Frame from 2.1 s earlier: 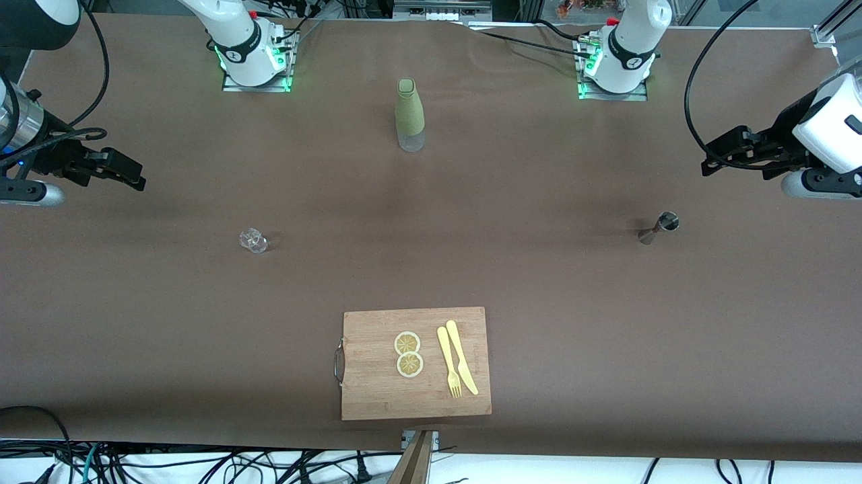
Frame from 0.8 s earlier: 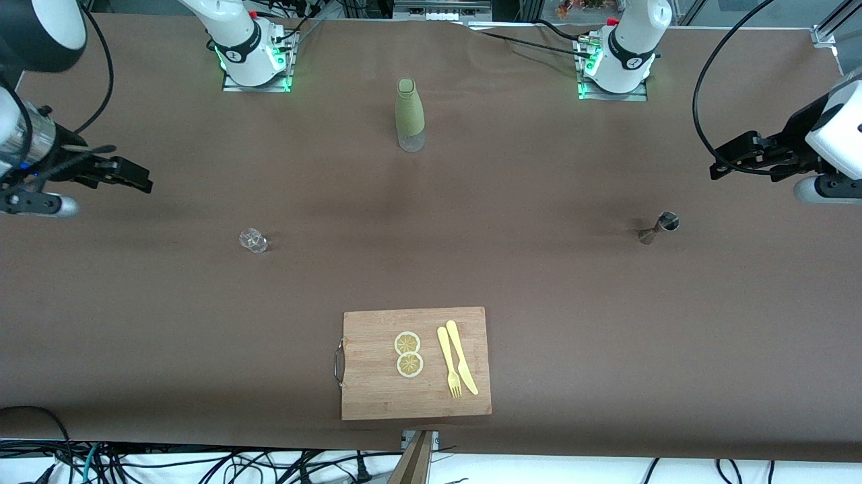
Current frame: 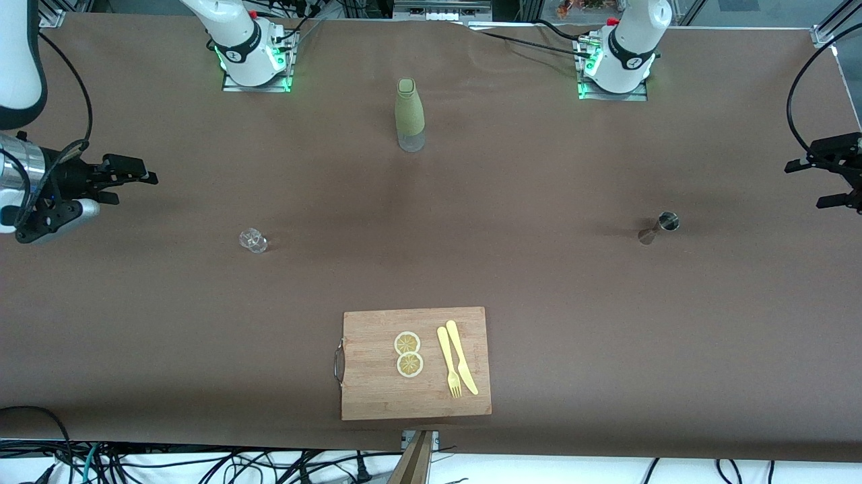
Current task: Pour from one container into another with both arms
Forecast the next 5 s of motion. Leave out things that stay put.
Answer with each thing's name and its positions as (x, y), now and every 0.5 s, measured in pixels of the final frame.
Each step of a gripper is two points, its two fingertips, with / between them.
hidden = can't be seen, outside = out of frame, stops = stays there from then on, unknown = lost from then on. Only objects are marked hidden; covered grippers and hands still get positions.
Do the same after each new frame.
small clear glass cup: (253, 241) (253, 241) (253, 241) (253, 241) (253, 241) (253, 241) (258, 235) (263, 229) (282, 223) (318, 229) (350, 238)
metal jigger: (659, 227) (659, 227) (659, 227) (659, 227) (659, 227) (659, 227) (659, 227) (659, 227) (659, 227) (654, 228) (617, 239)
robot's left gripper: (787, 169)/(816, 202) (753, 178)/(759, 219) (713, 198)/(714, 236) (691, 208)/(695, 243) (670, 212)/(676, 245) (659, 212)/(664, 245) (652, 213)/(656, 246) (650, 215)/(653, 244) (649, 218)/(652, 240) (650, 225)/(651, 233) (634, 228)/(635, 236)
robot's right gripper: (118, 200)/(154, 180) (145, 239)/(162, 205) (191, 265)/(194, 227) (231, 271)/(231, 237) (251, 259)/(247, 226) (269, 253)/(263, 222) (281, 241)/(277, 222) (284, 225)/(283, 220) (304, 217)/(303, 213) (341, 223)/(339, 219) (374, 238)/(373, 234)

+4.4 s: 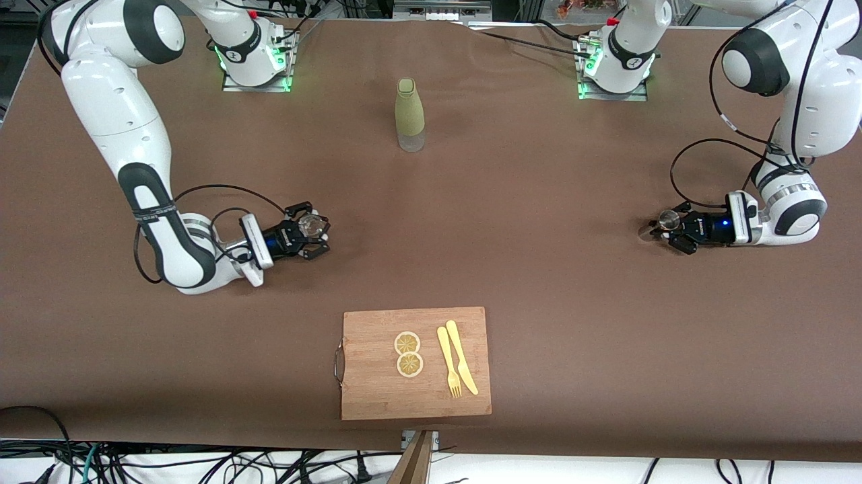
small clear glass cup: (312, 227) (345, 237) (377, 246) (410, 251) (435, 245) (443, 246) (438, 246) (435, 248) (437, 250) (440, 250) (444, 250)
metal jigger: (660, 226) (623, 237) (586, 248) (542, 257) (493, 261) (460, 258) (457, 258) stops
robot's left gripper: (650, 225)/(651, 233) (640, 227)/(641, 235) (597, 242)/(596, 250) (537, 257)/(537, 265) (484, 262)/(484, 270) (454, 257)/(455, 266) (450, 257)/(451, 265) (448, 257)/(449, 265) stops
robot's right gripper: (335, 221)/(333, 216) (368, 236)/(367, 231) (397, 248)/(396, 243) (430, 253)/(430, 248) (456, 248)/(456, 243) (457, 251)/(457, 246) (451, 255)/(451, 250) (445, 259)/(445, 254) stops

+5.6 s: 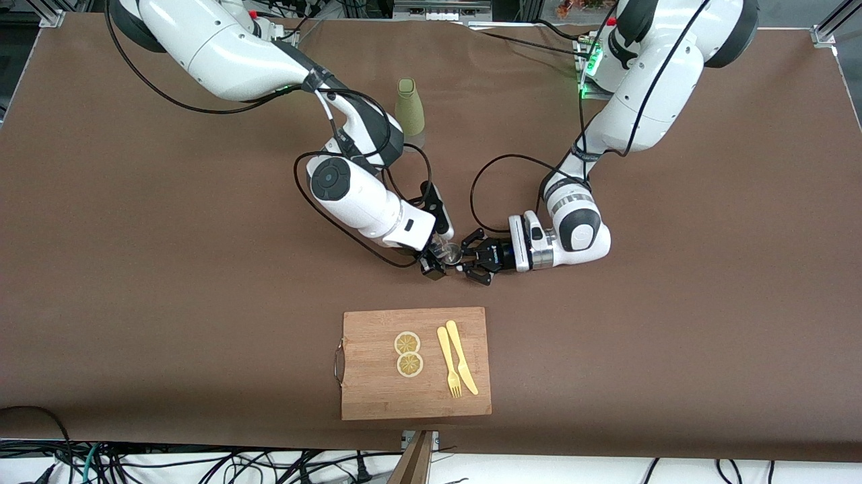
small clear glass cup: (446, 250) (447, 251) (447, 251) (445, 253) (434, 259) (386, 279) (299, 272) (272, 263) (252, 254) (246, 246) (267, 241)
metal jigger: (451, 259) (451, 259) (451, 259) (451, 259) (458, 262) (482, 266) (552, 253) (594, 235) (633, 218) (661, 206) (664, 207)
robot's left gripper: (444, 259)/(445, 267) (443, 259)/(445, 267) (443, 259)/(444, 267) (444, 259)/(445, 267) (450, 264)/(451, 272) (476, 267)/(477, 275) (545, 253)/(545, 260) (607, 227)/(606, 235) (641, 209)/(641, 217) (656, 202)/(656, 209) (655, 207)/(655, 215)
robot's right gripper: (441, 264)/(439, 260) (440, 269)/(438, 265) (441, 270)/(439, 266) (442, 268)/(441, 263) (441, 268)/(442, 263) (395, 290)/(396, 284) (319, 274)/(319, 268) (258, 255)/(257, 250) (251, 248)/(250, 244) (269, 243)/(267, 239) (289, 242)/(285, 231)

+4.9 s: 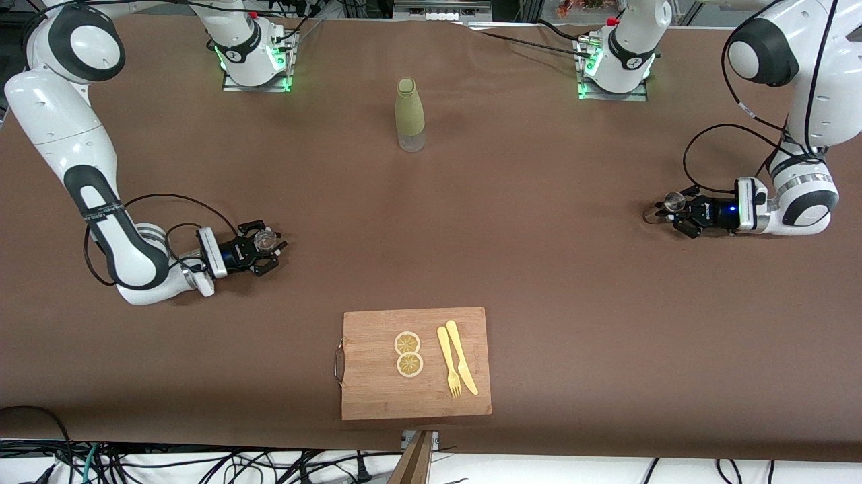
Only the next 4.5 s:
robot's left gripper: (656, 206)/(656, 214) (652, 211)/(653, 218) (653, 205)/(654, 228) (679, 215)/(676, 251) (704, 226)/(698, 262) (721, 223)/(729, 254) (716, 209)/(752, 230) (722, 179)/(775, 189) (726, 180)/(780, 182) (714, 178)/(768, 181)
robot's right gripper: (288, 241)/(285, 233) (275, 259)/(265, 227) (235, 259)/(225, 224) (203, 252)/(195, 214) (183, 243)/(182, 204) (149, 227)/(162, 186) (129, 194)/(167, 166) (106, 178)/(155, 175) (80, 180)/(130, 186) (73, 176)/(124, 182)

